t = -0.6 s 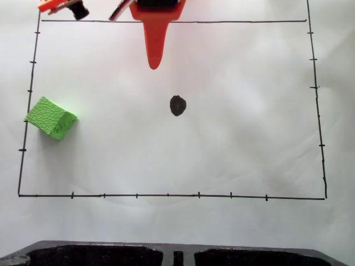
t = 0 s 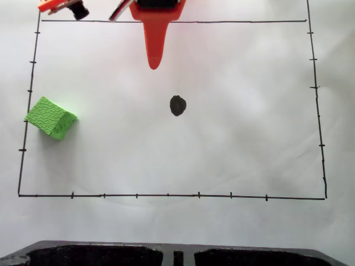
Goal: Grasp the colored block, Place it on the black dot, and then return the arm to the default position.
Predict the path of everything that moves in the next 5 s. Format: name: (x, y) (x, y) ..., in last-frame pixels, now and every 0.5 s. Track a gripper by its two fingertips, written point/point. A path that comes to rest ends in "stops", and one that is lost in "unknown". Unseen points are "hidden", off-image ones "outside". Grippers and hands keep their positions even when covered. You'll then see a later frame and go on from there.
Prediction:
green block: (52, 118) (52, 118) (52, 118) (52, 118) (52, 118) (52, 118) (52, 118) (52, 118) (55, 117) (87, 105) (142, 98)
orange gripper: (154, 68)/(155, 65) (135, 67)/(136, 63) (116, 65)/(118, 62) (73, 67)/(77, 63) (27, 85)/(44, 69) (18, 114)/(53, 81) (26, 128)/(62, 91) (33, 143)/(71, 101) (42, 138)/(71, 105) (78, 123)/(97, 96) (137, 116)/(145, 88)

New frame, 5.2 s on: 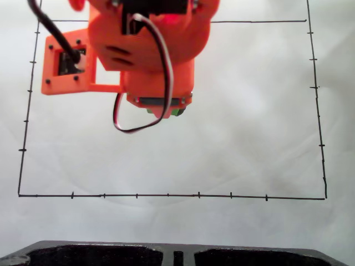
green block: (165, 98) (174, 101) stops
orange gripper: (163, 117)/(166, 88) (176, 122)/(174, 90) (180, 120)/(176, 89) (186, 129)/(176, 86) (183, 107)/(173, 67) (172, 55)/(169, 38) (166, 33)/(167, 29) (160, 53)/(161, 49) (166, 65)/(166, 62) stops

